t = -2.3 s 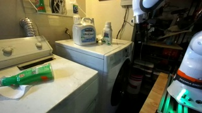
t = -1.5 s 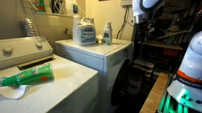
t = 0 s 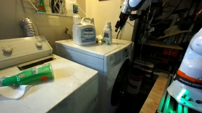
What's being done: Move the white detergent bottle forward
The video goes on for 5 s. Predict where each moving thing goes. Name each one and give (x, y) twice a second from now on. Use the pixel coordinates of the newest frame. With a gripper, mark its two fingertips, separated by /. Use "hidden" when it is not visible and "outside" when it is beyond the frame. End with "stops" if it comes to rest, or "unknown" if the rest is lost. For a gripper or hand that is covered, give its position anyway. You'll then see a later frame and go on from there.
small white detergent bottle: (108, 33) (108, 33) (108, 33) (108, 33) (108, 33) (108, 33) (109, 31) (112, 29) (120, 25) (126, 32) (126, 32)
gripper: (120, 29)/(116, 32) (117, 28)/(113, 31) (115, 28)/(110, 30) (111, 27)/(105, 28) (109, 28)/(104, 28) (110, 29)/(105, 30) (110, 29)/(105, 29) (113, 23)/(108, 24) (122, 19)/(116, 20) (129, 14)/(123, 14) (127, 14)/(120, 14)

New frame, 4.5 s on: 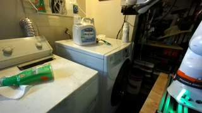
gripper: (129, 13)/(123, 14) (127, 15)/(120, 15) (130, 18)/(122, 19) (132, 24)/(124, 26) (133, 30)/(125, 31) (131, 34)/(123, 34) (130, 34)/(123, 34) (127, 33)/(120, 33) (130, 33)/(123, 32) (131, 32)/(124, 32) (131, 32)/(124, 31)

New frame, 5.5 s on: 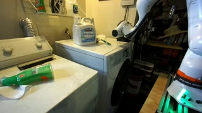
small white detergent bottle: hidden hidden hidden hidden hidden hidden (102, 31) (100, 31) (98, 31) stops
gripper: (130, 32)/(125, 31) (126, 31)/(122, 30) (120, 28)/(116, 27) (120, 29)/(116, 29) (118, 30)/(114, 30) (109, 31)/(104, 30) (105, 30)/(101, 29) (102, 30)/(98, 28) (101, 30)/(97, 29) (102, 28)/(96, 27) (104, 25)/(97, 25)

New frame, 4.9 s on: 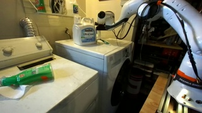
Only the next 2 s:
gripper: (103, 25)/(97, 25) (104, 22)/(98, 22) (110, 20)/(103, 21) (116, 22)/(111, 24) (121, 21)/(116, 22)

